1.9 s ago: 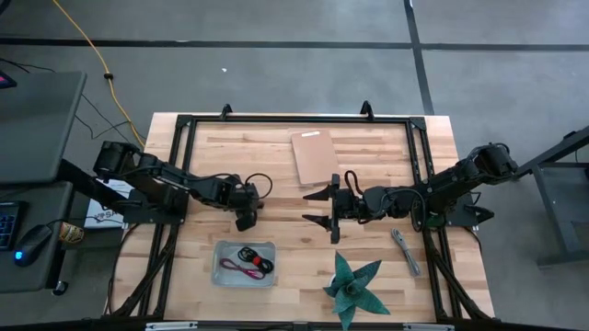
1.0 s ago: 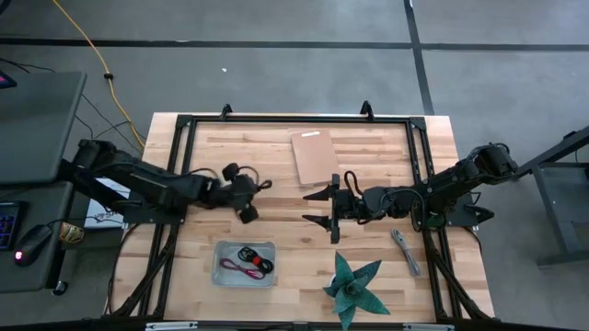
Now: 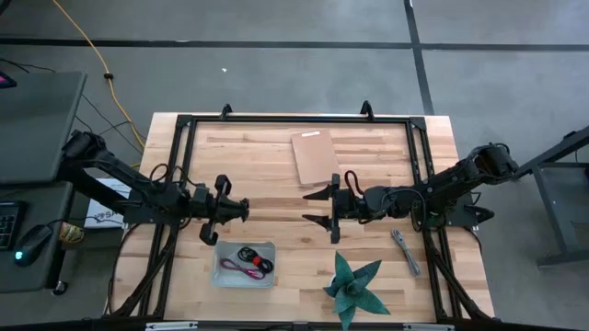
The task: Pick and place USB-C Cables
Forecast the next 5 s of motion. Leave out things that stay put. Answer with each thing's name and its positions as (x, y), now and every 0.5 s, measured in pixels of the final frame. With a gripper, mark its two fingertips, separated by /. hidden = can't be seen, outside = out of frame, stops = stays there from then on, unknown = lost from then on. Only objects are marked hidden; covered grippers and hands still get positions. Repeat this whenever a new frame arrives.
small black coiled cable: (245, 210) (245, 210) (245, 210) (245, 210) (251, 235) (255, 262) hidden hidden hidden hidden hidden
robot's left gripper: (247, 210)/(247, 210) (247, 210)/(247, 210) (247, 210)/(247, 210) (247, 210)/(247, 210) (253, 226)/(253, 226) (249, 264)/(249, 264) (248, 265)/(248, 265) (251, 264)/(251, 265) stops

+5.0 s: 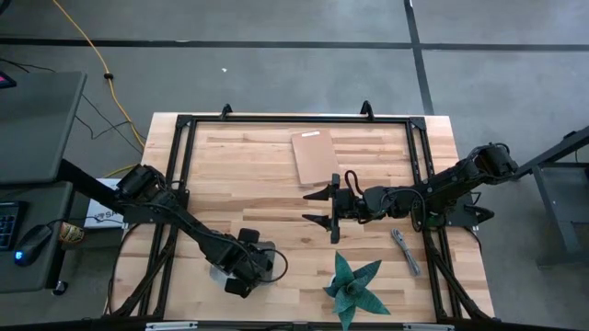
robot's left gripper: (252, 262)/(251, 266) (245, 262)/(244, 266) (243, 260)/(240, 272) (242, 259)/(236, 272) (274, 220)/(272, 235) (262, 206)/(258, 221) (256, 211)/(250, 226) stops
robot's right gripper: (302, 215)/(303, 199) (302, 215)/(303, 199) (302, 215)/(303, 199) (302, 215)/(303, 199) (302, 215)/(303, 199) (304, 213)/(306, 196) (310, 207)/(313, 191) (364, 210)/(374, 199) (396, 237)/(409, 231) (393, 248)/(406, 243) (397, 249)/(410, 244)

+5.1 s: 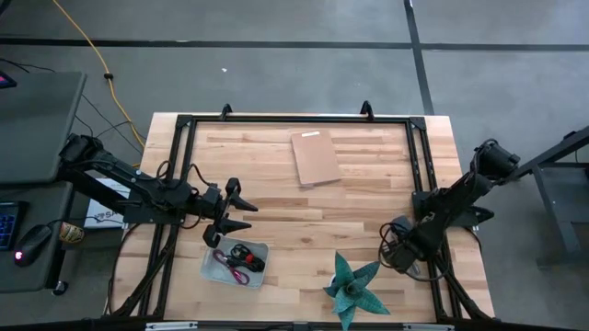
grey bundled cable: (406, 252) (404, 253) (391, 245) (341, 209) (309, 201) (301, 204) (294, 206) (280, 212) (276, 214) (276, 213) (260, 198)
robot's left gripper: (257, 212)/(252, 226) (257, 212)/(252, 226) (257, 211)/(252, 225) (257, 210)/(252, 223) (260, 199)/(258, 213) (260, 193)/(260, 207) (273, 200)/(273, 214) (288, 212)/(288, 226) (288, 216)/(288, 223) (288, 219)/(288, 219) (267, 205)/(267, 205)
robot's right gripper: (397, 249)/(410, 243) (402, 247)/(403, 247) (387, 239)/(388, 239) (338, 207)/(338, 207) (304, 196)/(304, 196) (299, 201)/(299, 201) (293, 207)/(293, 207) (277, 211)/(277, 210) (273, 212)/(273, 212) (274, 213)/(274, 206) (287, 206)/(291, 190)

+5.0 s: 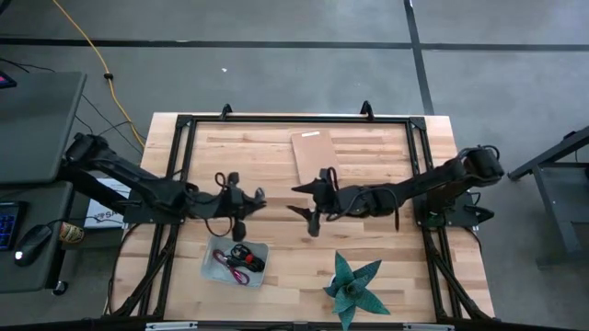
grey bundled cable: (260, 198) (242, 197) (240, 219) (243, 251) (245, 258) (243, 259) (241, 260) (240, 258) stops
robot's left gripper: (267, 205)/(267, 205) (249, 203)/(249, 203) (251, 225)/(251, 225) (243, 254)/(243, 254) (236, 264)/(236, 264) (238, 263)/(238, 263) (232, 259)/(232, 259) (231, 257)/(231, 259) (233, 252)/(230, 261) (235, 240)/(231, 253) (250, 207)/(248, 223)
robot's right gripper: (287, 206)/(291, 190) (305, 198)/(311, 184) (333, 192)/(336, 179) stops

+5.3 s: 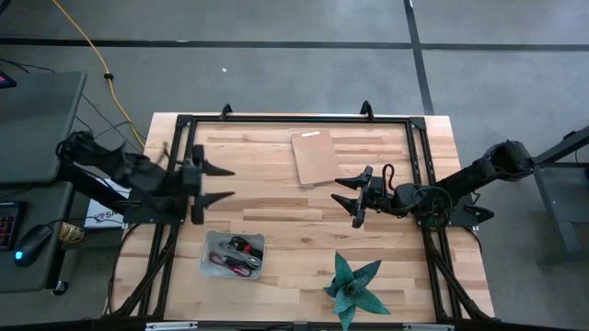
robot's left gripper: (237, 176)/(237, 193) (232, 173)/(232, 189) (236, 172)/(235, 187) (238, 174)/(237, 188) (236, 171)/(235, 185) (226, 169)/(224, 184) stops
robot's right gripper: (331, 195)/(334, 181) (331, 195)/(334, 181) (331, 195)/(334, 181) (331, 195)/(334, 181) (331, 195)/(334, 181) (332, 192)/(335, 179) (368, 167)/(372, 155) (387, 176)/(386, 163) (381, 183)/(380, 168) (373, 179)/(374, 165) (375, 182)/(375, 169)

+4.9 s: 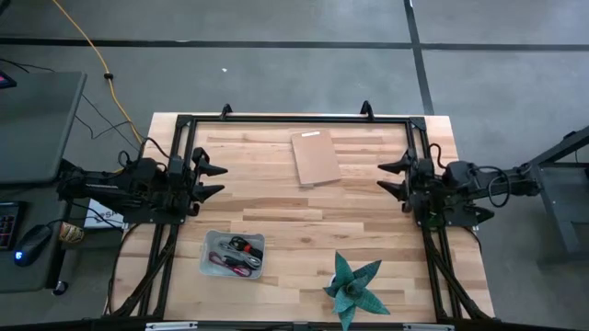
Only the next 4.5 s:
robot's left gripper: (228, 171)/(225, 185) (228, 172)/(225, 186) (228, 172)/(225, 186) (228, 172)/(225, 186) (228, 172)/(226, 186) (228, 172)/(226, 186) (230, 175)/(229, 189) (231, 189)/(231, 190) stops
robot's right gripper: (376, 181)/(377, 167) (372, 188)/(372, 174) (371, 190)/(371, 176) (371, 187)/(371, 174) (370, 183)/(370, 182) stops

